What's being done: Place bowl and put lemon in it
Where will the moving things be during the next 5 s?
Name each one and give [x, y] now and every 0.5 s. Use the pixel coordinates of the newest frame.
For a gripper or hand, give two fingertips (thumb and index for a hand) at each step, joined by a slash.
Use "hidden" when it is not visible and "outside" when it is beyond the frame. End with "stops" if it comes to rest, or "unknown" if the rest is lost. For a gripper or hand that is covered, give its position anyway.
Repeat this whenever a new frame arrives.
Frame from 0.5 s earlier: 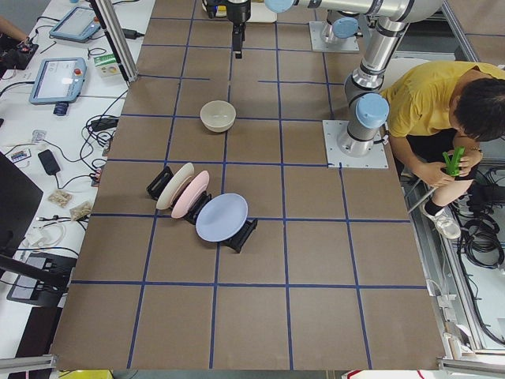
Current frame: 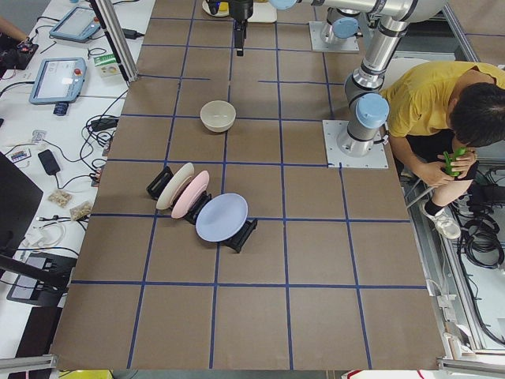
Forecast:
cream bowl: [218, 116] [218, 116] [218, 116] [218, 116] [218, 115] [217, 114] [217, 113] [219, 91] [221, 72] [225, 71] [226, 71]
left gripper: outside outside outside outside outside outside [219, 9]/[219, 3] outside outside [221, 4]/[222, 0] [222, 26]/[222, 21]
right gripper: [240, 56]/[240, 49] [230, 82]/[230, 74] [220, 108]/[220, 99] [215, 130]/[215, 121] [214, 130]/[214, 122] [214, 130]/[214, 124] [213, 130]/[213, 126] [217, 107]/[217, 103] [220, 87]/[220, 83] [224, 84]/[224, 81] [218, 82]/[218, 75]
hand on the right: [448, 153]/[451, 158] [446, 153]/[450, 159] [444, 154]/[448, 160] [443, 154]/[446, 161] [442, 155]/[443, 162] [441, 157]/[441, 164] [440, 158]/[438, 165] stops

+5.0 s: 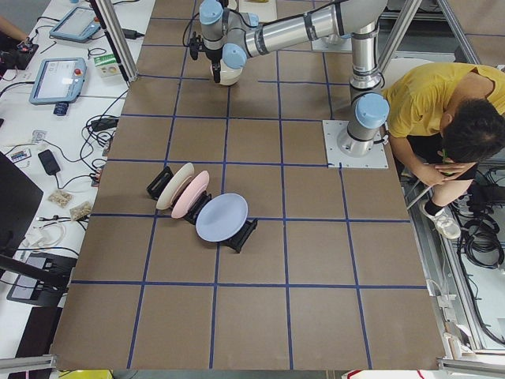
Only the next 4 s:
yellow lemon: hidden hidden [228, 61] [230, 68] [229, 71] stops
left gripper: [222, 28]/[223, 23] [222, 48]/[223, 42] [223, 66]/[223, 60] [224, 73]/[225, 66] [223, 76]/[224, 69] [223, 77]/[223, 68] outside outside outside
right gripper: [217, 82]/[218, 74] [230, 73]/[231, 65] [242, 64]/[242, 56] [242, 56]/[242, 49] stops
hand on the left: [442, 167]/[450, 180] [442, 168]/[449, 180] [442, 168]/[448, 181] [440, 166]/[447, 181] [441, 164]/[439, 179] [442, 163]/[440, 175] stops

